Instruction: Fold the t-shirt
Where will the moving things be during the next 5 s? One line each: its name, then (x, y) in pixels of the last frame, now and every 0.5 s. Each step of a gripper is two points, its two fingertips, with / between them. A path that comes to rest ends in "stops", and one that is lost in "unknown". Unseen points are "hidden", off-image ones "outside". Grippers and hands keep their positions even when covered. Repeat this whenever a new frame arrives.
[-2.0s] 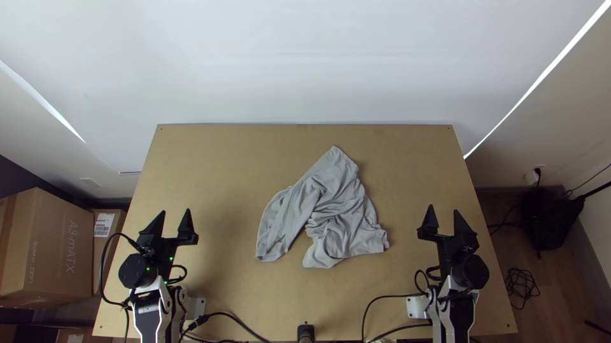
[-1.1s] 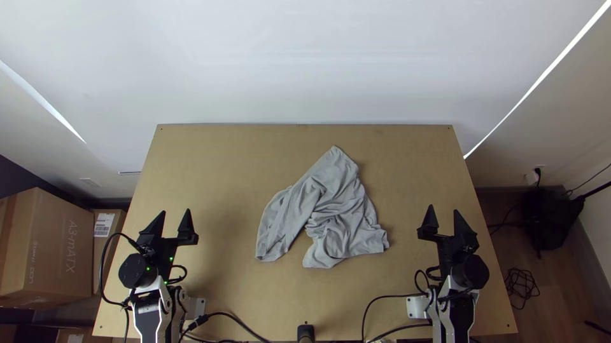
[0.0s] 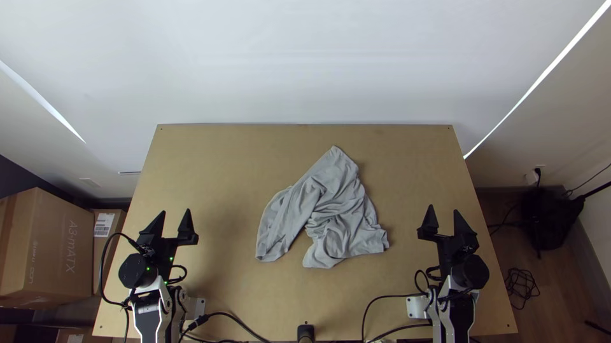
robot's right gripper: (429, 204)/(456, 209) (429, 204)/(456, 209) (429, 204)/(456, 209) (429, 204)/(456, 209) (426, 204)/(452, 208) (423, 204)/(450, 208) (418, 206)/(445, 208) (429, 192)/(461, 193) (436, 192)/(468, 195) (427, 191)/(457, 197) (418, 193)/(446, 198)

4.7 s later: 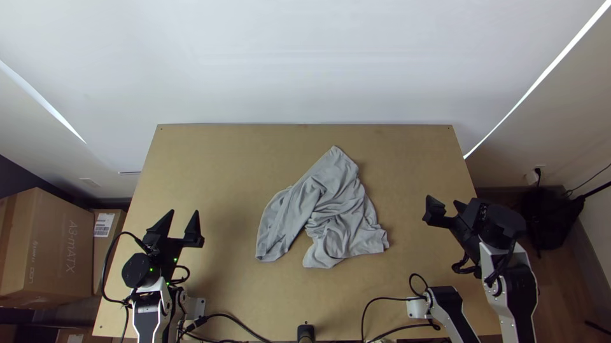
robot's left gripper: (176, 210)/(203, 212) (174, 206)/(202, 211) (217, 184)/(242, 198) (267, 169)/(291, 181) (293, 178)/(314, 186) (295, 175)/(316, 181) (294, 174)/(314, 180) (289, 183)/(309, 187) (273, 185)/(294, 189) (285, 166)/(307, 170) (305, 179)/(325, 186)
robot's right gripper: (425, 194)/(454, 199) (417, 193)/(445, 198) (407, 202)/(430, 209) (390, 221)/(413, 225) (359, 232)/(380, 238) (346, 218)/(366, 231) (338, 230)/(359, 243) (335, 241)/(357, 253) (344, 250)/(366, 259) (361, 266)/(386, 270) (362, 267)/(387, 269)

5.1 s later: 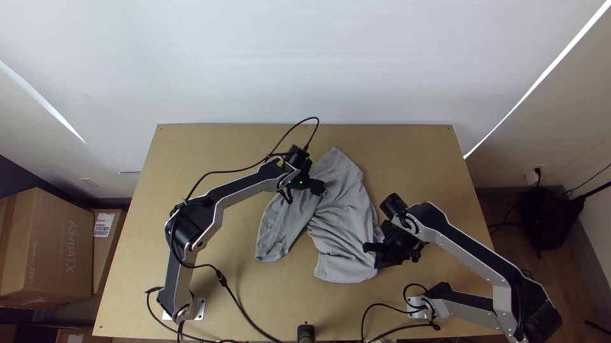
grey t-shirt: (326, 218) (322, 216) (323, 221) (324, 223) (325, 224) (326, 224) (327, 225) (327, 225) (310, 221) (294, 219) (286, 221)
robot's left gripper: (306, 184)/(326, 191) (283, 177)/(304, 184) (255, 218)/(277, 228) (255, 240)/(272, 255) (253, 209)/(272, 215) (247, 205)/(266, 210) (248, 209)/(267, 215) (256, 207)/(275, 214) (222, 193)/(243, 196) (192, 191)/(215, 191) (165, 208)/(190, 206)
robot's right gripper: (361, 265)/(387, 268) (368, 251)/(393, 256) (374, 239)/(399, 243) (382, 222)/(406, 229) (381, 214)/(404, 219) (375, 217)/(399, 219) (386, 200)/(410, 203) (398, 206)/(421, 213) (390, 237)/(413, 245) (373, 231)/(395, 238) (356, 217)/(377, 224)

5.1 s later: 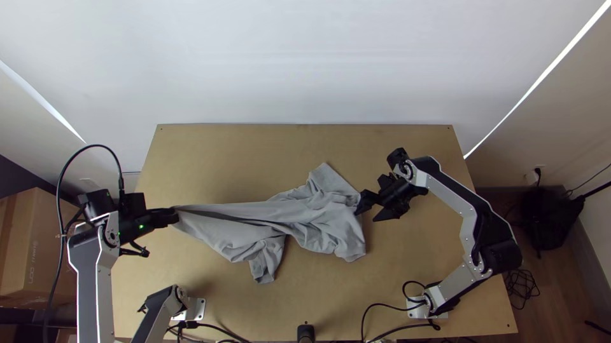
grey t-shirt: (284, 222) (279, 224) (274, 222) (271, 205) (289, 156) (293, 141) (289, 160) (295, 178) (300, 196) stops
robot's left gripper: (163, 212)/(188, 210) (150, 230)/(175, 225) (152, 232)/(176, 227) (147, 193)/(173, 187) (137, 147)/(165, 140) (127, 116)/(156, 108) (169, 152)/(194, 148) (192, 171)/(216, 170) stops
robot's right gripper: (352, 213)/(374, 220) (341, 207)/(362, 214) (329, 212)/(350, 218) (349, 182)/(371, 188) (408, 89)/(430, 100) (418, 88)/(443, 99) (383, 179)/(405, 188) (372, 209)/(394, 213) (378, 200)/(401, 200) (368, 206)/(390, 206) (367, 207)/(390, 207)

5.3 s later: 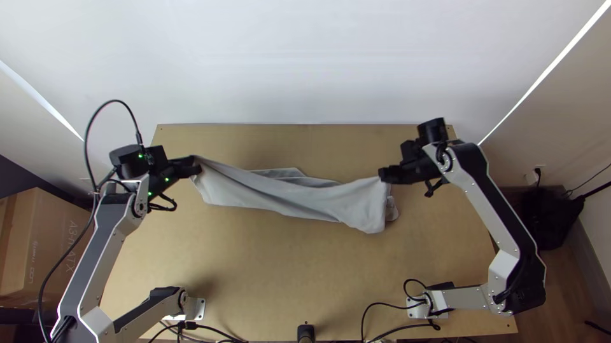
grey t-shirt: (299, 196) (298, 155) (296, 132) (291, 184) (289, 233) (295, 244) (304, 230) (311, 217) (313, 211) stops
robot's left gripper: (182, 160)/(207, 157) (151, 105)/(181, 103) (100, 72)/(138, 68) outside (59, 148)/(101, 146) (165, 181)/(194, 178) (205, 162)/(229, 160) (220, 137)/(241, 135) (220, 120)/(242, 116) (196, 108)/(221, 102) (179, 164)/(207, 160)
robot's right gripper: (369, 179)/(392, 180) (418, 91)/(418, 91) (477, 36)/(477, 36) (573, 107)/(595, 98) (490, 114)/(511, 111) (385, 167)/(385, 167) (383, 146)/(383, 146) (384, 129)/(384, 129) (387, 111)/(404, 123) (428, 115)/(447, 133) (431, 189)/(456, 201)

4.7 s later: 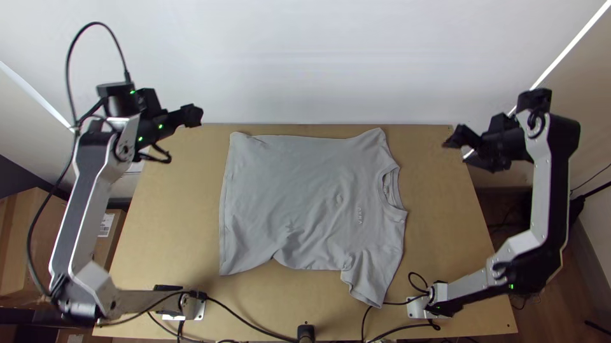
grey t-shirt: (313, 208) (313, 208) (313, 208) (313, 208) (313, 208) (313, 208) (314, 207) (314, 207) (314, 207) (316, 206) (316, 182)
robot's left gripper: (181, 117)/(208, 111) (180, 202)/(207, 201) (181, 229)/(209, 234) (181, 232)/(209, 237) (178, 235)/(206, 241) (187, 246)/(211, 259) (203, 258)/(221, 276) (215, 259)/(230, 279) (217, 262)/(231, 283) (224, 249)/(240, 267) (201, 190)/(225, 196)
robot's right gripper: (439, 142)/(462, 158) (421, 212)/(446, 224) (401, 246)/(425, 258) (391, 247)/(414, 257) (388, 248)/(411, 255) (388, 247)/(412, 254) (391, 245)/(415, 252) (394, 240)/(418, 248) (395, 239)/(419, 247) (397, 237)/(421, 244) (404, 209)/(427, 214)

